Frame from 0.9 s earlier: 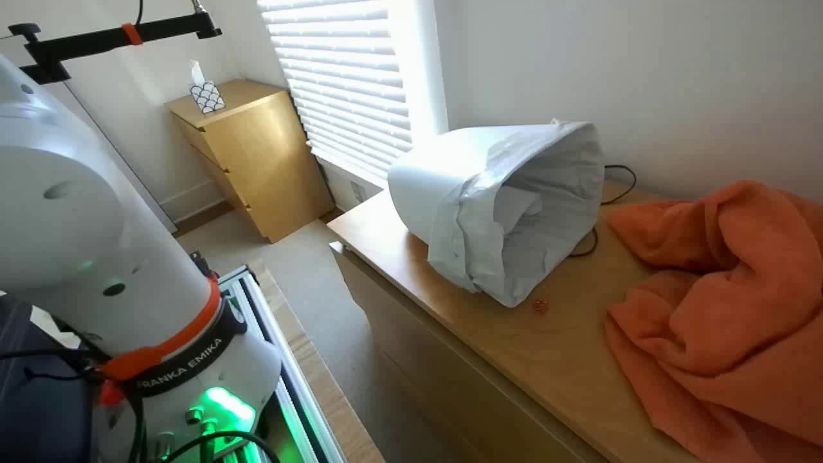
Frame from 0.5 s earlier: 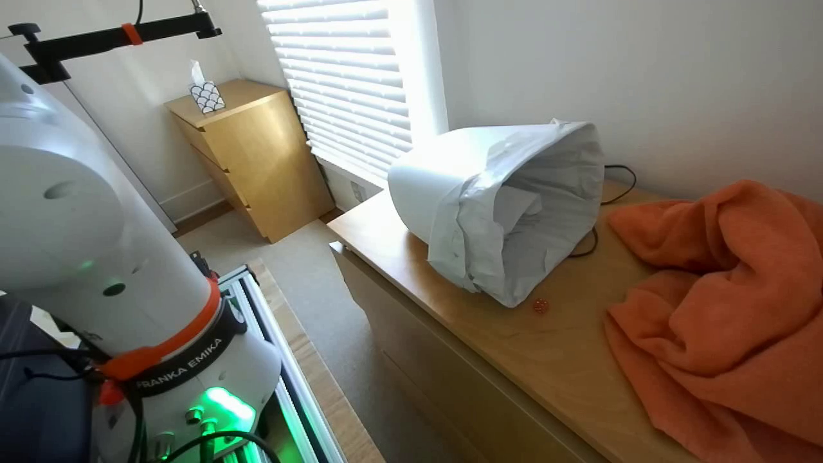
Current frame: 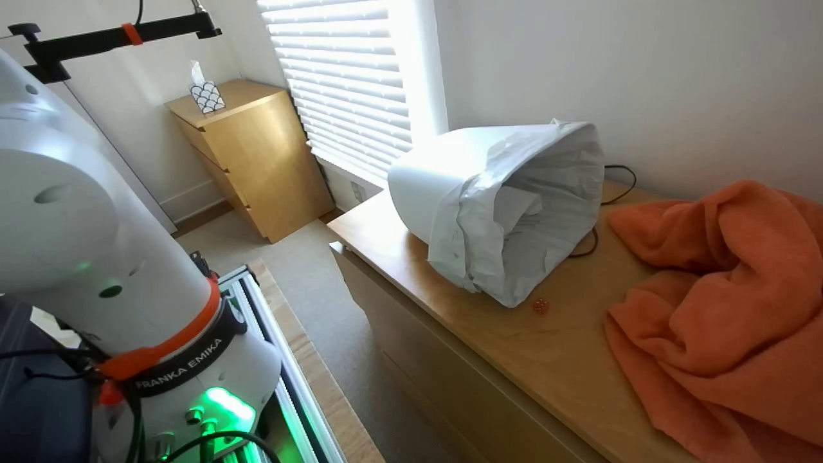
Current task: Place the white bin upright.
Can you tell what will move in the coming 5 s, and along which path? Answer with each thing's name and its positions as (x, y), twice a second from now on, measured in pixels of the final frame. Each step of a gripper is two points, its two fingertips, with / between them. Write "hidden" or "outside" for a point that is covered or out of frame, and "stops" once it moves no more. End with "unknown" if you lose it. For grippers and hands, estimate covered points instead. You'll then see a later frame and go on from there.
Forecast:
white bin with liner: (495, 206) (495, 206) (495, 206) (495, 206) (495, 206) (495, 206) (495, 206) (495, 206) (495, 206) (494, 202) (492, 187)
gripper: outside (437, 14)/outside (454, 25)/(420, 9) (480, 73)/(445, 52) (524, 101)/(482, 77) (567, 137)/(513, 101) (568, 160)/(523, 117) (565, 202)/(517, 158) (551, 179)/(509, 135) (523, 155)/(501, 120) (519, 132)/(516, 126)

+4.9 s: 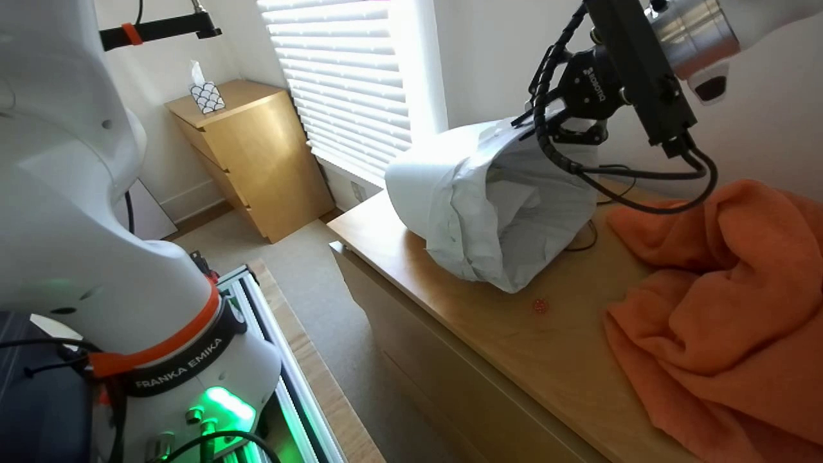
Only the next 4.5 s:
white bin with liner: (492, 194) (491, 167) (489, 140) (488, 132) (501, 134) (473, 141) stops
gripper: (520, 141)/(513, 127) (510, 109)/(508, 105) (494, 72)/(491, 69) (483, 63)/(481, 60) (480, 51)/(477, 50) (464, 39)/(461, 39) (473, 45)/(451, 45) (487, 18)/(447, 23) outside outside

